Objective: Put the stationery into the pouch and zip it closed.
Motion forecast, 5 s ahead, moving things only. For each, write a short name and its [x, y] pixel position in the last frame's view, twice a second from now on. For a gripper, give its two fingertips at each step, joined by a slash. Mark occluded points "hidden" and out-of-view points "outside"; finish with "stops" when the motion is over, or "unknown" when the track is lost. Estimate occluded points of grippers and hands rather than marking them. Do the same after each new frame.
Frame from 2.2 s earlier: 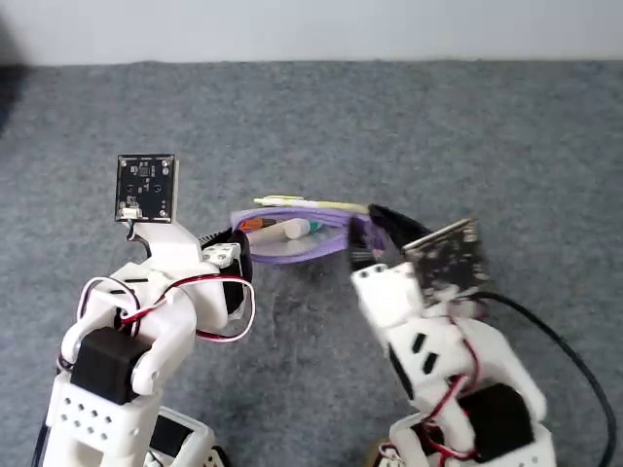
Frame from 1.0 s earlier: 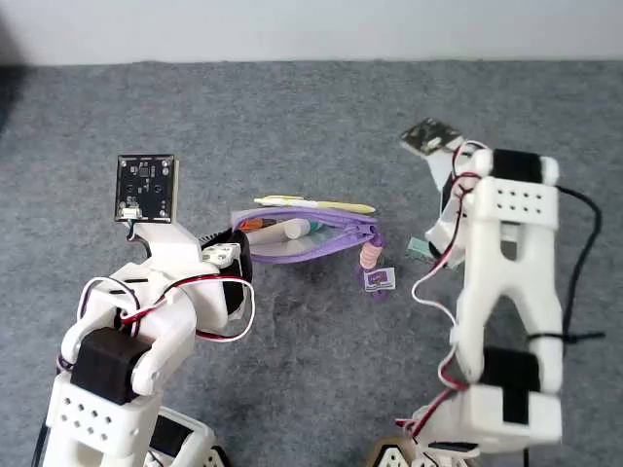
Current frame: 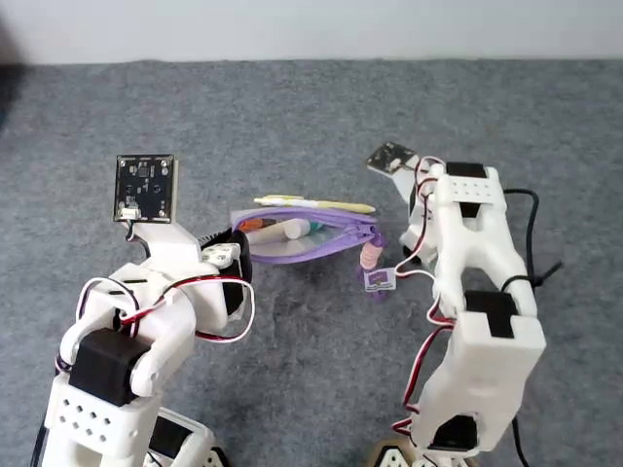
purple mesh zipper pouch: [305, 234] [305, 234] [305, 234] [305, 234] [305, 234] [299, 236] [288, 238] [256, 246] [237, 251] stops
mint green eraser: hidden hidden [434, 250] [356, 212] [292, 213] [279, 229] [286, 240] [264, 253] [246, 258] [245, 257] [241, 256]
orange and grey pen: [261, 224] [261, 224] [261, 224] [261, 224] [261, 224] [256, 224] [248, 225] [219, 232] [200, 236] stops
teal and white glue stick: [303, 228] [303, 228] [303, 228] [303, 228] hidden hidden [273, 233] [245, 241] [225, 245] [223, 245] [219, 245]
cream white pen: [270, 233] [270, 233] [270, 233] [270, 233] [270, 233] [264, 234] [256, 235] [225, 242] [206, 246] stops
left gripper: [232, 230]/[239, 232] [232, 230]/[239, 232] [232, 230]/[239, 232] [232, 230]/[239, 232] [232, 230]/[239, 232] [225, 230]/[232, 232] [213, 230]/[221, 232] [179, 240]/[186, 241] [158, 247]/[166, 248] stops
right gripper: [421, 260]/[439, 245] [435, 259]/[457, 249] [420, 247]/[448, 243] [340, 218]/[371, 209] [278, 219]/[307, 204] [291, 215]/[313, 201] [339, 193]/[353, 185] [385, 171]/[396, 166] [380, 175]/[394, 167] [342, 197]/[360, 182] [310, 214]/[329, 195]

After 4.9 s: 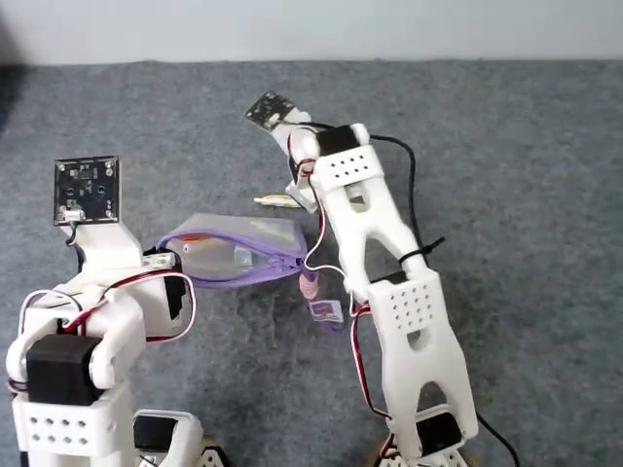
purple mesh zipper pouch: [234, 250] [229, 248] [230, 246] [245, 251] [256, 248] [265, 234] [274, 218] [275, 212] [270, 212] [267, 214] [264, 212]
mint green eraser: [243, 256] [232, 259] [233, 254] [247, 259] [259, 253] [266, 238] [273, 222] stops
yellow and white pen: [314, 204] [314, 204] [330, 198] [345, 172] [354, 155] [339, 149] [319, 145] [308, 159] [305, 176] [309, 212] [304, 243]
orange and grey pen: [197, 236] [191, 241] [192, 240] [198, 244] [201, 244] hidden hidden hidden hidden hidden [219, 192]
teal and white glue stick: [222, 244] [209, 248] [210, 245] [218, 249] [227, 248] hidden hidden hidden hidden hidden [249, 197]
left gripper: [156, 248]/[164, 250] [155, 248]/[163, 250] [156, 249]/[164, 250] [179, 270]/[187, 272] [204, 268]/[211, 269] [216, 244]/[224, 246] [226, 217]/[234, 219] [230, 207]/[238, 209] [226, 203]/[234, 205] stops
right gripper: [311, 214]/[332, 194] [305, 213]/[315, 198] [319, 199]/[328, 189] [335, 168]/[345, 160] [346, 151]/[358, 143] [329, 145]/[346, 139] [306, 141]/[328, 136] [294, 156]/[317, 151] [291, 172]/[312, 166] [300, 212]/[325, 205] [288, 243]/[311, 233]

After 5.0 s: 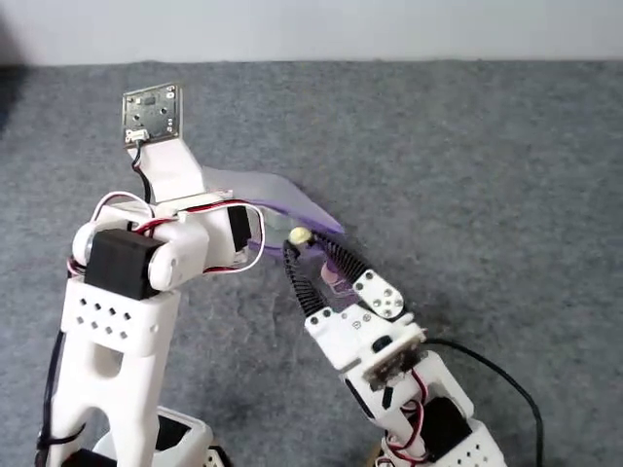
purple mesh zipper pouch: [264, 212] [266, 213] [268, 213] [267, 212] [267, 211] [267, 220] [266, 235] [266, 250] stops
mint green eraser: [275, 220] [276, 218] [276, 217] [275, 217] [274, 216] [277, 221] [282, 230] [288, 239] stops
yellow and white pen: [304, 243] [304, 245] [304, 247] [301, 241] [299, 234] [308, 262] [326, 313] [344, 364] hidden hidden hidden
orange and grey pen: [219, 192] [221, 192] [223, 193] [222, 192] [221, 191] [223, 201] [227, 217] [231, 234] stops
teal and white glue stick: [249, 197] [251, 196] [253, 196] [253, 195] [252, 195] [254, 197] [258, 201] [262, 205] stops
left gripper: [225, 201]/[233, 203] [228, 202]/[236, 204] [231, 203]/[238, 205] [231, 203]/[238, 205] [231, 203]/[238, 205] [227, 203]/[237, 206] [220, 202]/[235, 208] [214, 202]/[232, 210] [199, 205]/[224, 212] [183, 209]/[214, 214] [167, 213]/[204, 216]
right gripper: [288, 243]/[311, 233] [285, 245]/[304, 231] [282, 246]/[298, 229] [281, 235]/[299, 222] [279, 224]/[300, 215] [294, 235]/[316, 228] [321, 259]/[342, 253] [347, 284]/[369, 279] [346, 310]/[369, 301] [338, 336]/[363, 323] [330, 363]/[357, 344]

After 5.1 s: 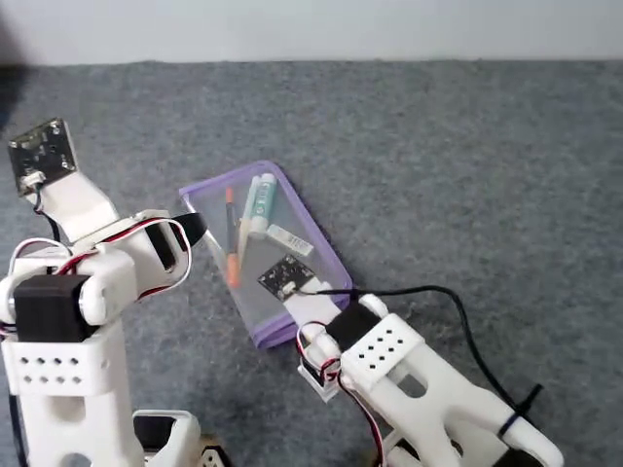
purple mesh zipper pouch: [266, 253] [264, 252] [259, 240] [252, 226] [251, 223] stops
mint green eraser: [289, 240] [288, 239] [281, 226] hidden hidden [277, 207] [276, 207] hidden [274, 205] stops
yellow and white pen: hidden [340, 364] [321, 333] [297, 314] [294, 309] [290, 310] [271, 287] [274, 281] [280, 280] stops
orange and grey pen: [232, 237] [230, 237] [225, 228] [221, 215] [220, 212] stops
teal and white glue stick: [263, 206] [261, 206] [255, 196] [246, 183] [244, 180] stops
cream white pen: [247, 222] [246, 221] [240, 212] [233, 199] [232, 197] stops
right gripper: [328, 368]/[356, 348] [328, 365]/[346, 352] [313, 336]/[326, 326] [294, 318]/[306, 308] [292, 315]/[312, 302] [294, 326]/[312, 314] [280, 310]/[295, 299] [275, 300]/[298, 289] [307, 282]/[333, 272] [328, 270]/[356, 261] [338, 263]/[365, 256]

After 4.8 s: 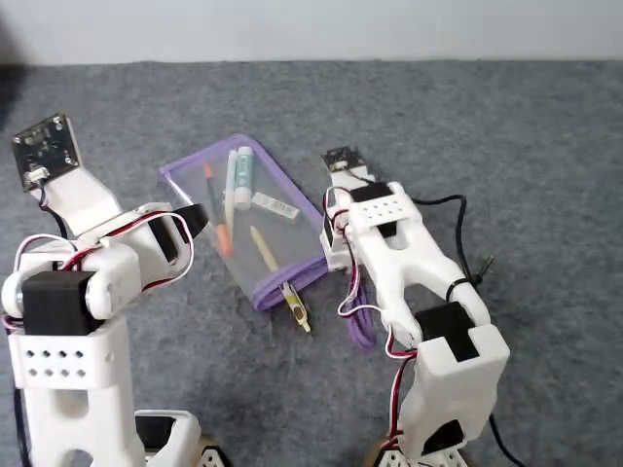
purple mesh zipper pouch: [250, 222] [248, 219] [248, 219] [243, 197] [242, 166] [250, 174] [255, 204] [270, 231] [278, 232] [267, 229] [259, 225]
mint green eraser: [274, 205] [273, 203] [273, 203] [265, 172] [266, 174] [292, 201] [296, 216] hidden hidden hidden hidden
yellow and white pen: [280, 279] [281, 275] [281, 275] [263, 240] [210, 164] [207, 151] [209, 183] [238, 192] [262, 189] [241, 190] [231, 186]
orange and grey pen: [217, 210] [215, 209] [215, 209] [209, 193] [204, 170] [214, 166] [222, 191] [247, 201] [267, 194] [251, 192] hidden
teal and white glue stick: [243, 178] [239, 176] [239, 176] [235, 163] [248, 181] [276, 208] [283, 238] [283, 265] hidden hidden hidden
cream white pen: [231, 196] [228, 195] [228, 195] [222, 183] [223, 180] [239, 192] [248, 222] [256, 246] hidden hidden hidden
left gripper: [164, 207]/[203, 206] [164, 207]/[203, 206] [168, 218]/[207, 221] [185, 231]/[225, 237] [188, 222]/[240, 220] [158, 204]/[217, 185] [140, 204]/[191, 190] [159, 203]/[204, 196] [194, 202]/[241, 199] [190, 226]/[239, 228] [198, 255]/[274, 256]
right gripper: [338, 265]/[367, 257] [339, 261]/[362, 255] [343, 270]/[355, 267] [326, 202]/[338, 197] [284, 126]/[295, 120] [274, 121]/[286, 114] [266, 158]/[277, 150] [263, 194]/[274, 185] [274, 213]/[284, 204] [257, 198]/[268, 190] [241, 179]/[252, 170]

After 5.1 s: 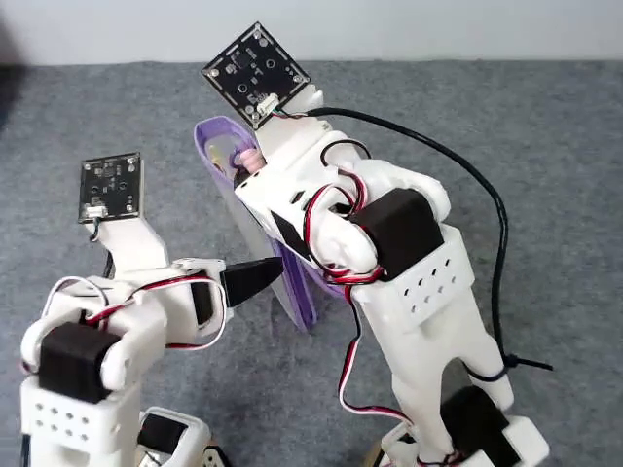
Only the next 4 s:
purple mesh zipper pouch: [258, 224] [245, 216] [243, 216] [245, 222] [243, 222] [241, 228] [233, 235] [226, 236] [236, 277]
yellow and white pen: [230, 185] [219, 177] [218, 177] [222, 185] [225, 182] [237, 187] [231, 195] [223, 203] hidden
teal and white glue stick: hidden hidden hidden hidden hidden hidden hidden [251, 297] [255, 331]
left gripper: [201, 261]/[282, 262] [230, 254]/[313, 261] [208, 240]/[284, 237] [198, 233]/[272, 231] [212, 230]/[272, 229] [201, 221]/[263, 212] [198, 219]/[247, 218] [199, 224]/[229, 221] [216, 223]/[232, 220]
right gripper: [238, 175]/[249, 166] [230, 162]/[240, 154] [229, 162]/[239, 154] [237, 178]/[247, 169] [242, 183]/[253, 174] [254, 213]/[264, 204] [247, 230]/[258, 221] [242, 233]/[253, 224] [247, 166]/[258, 158]

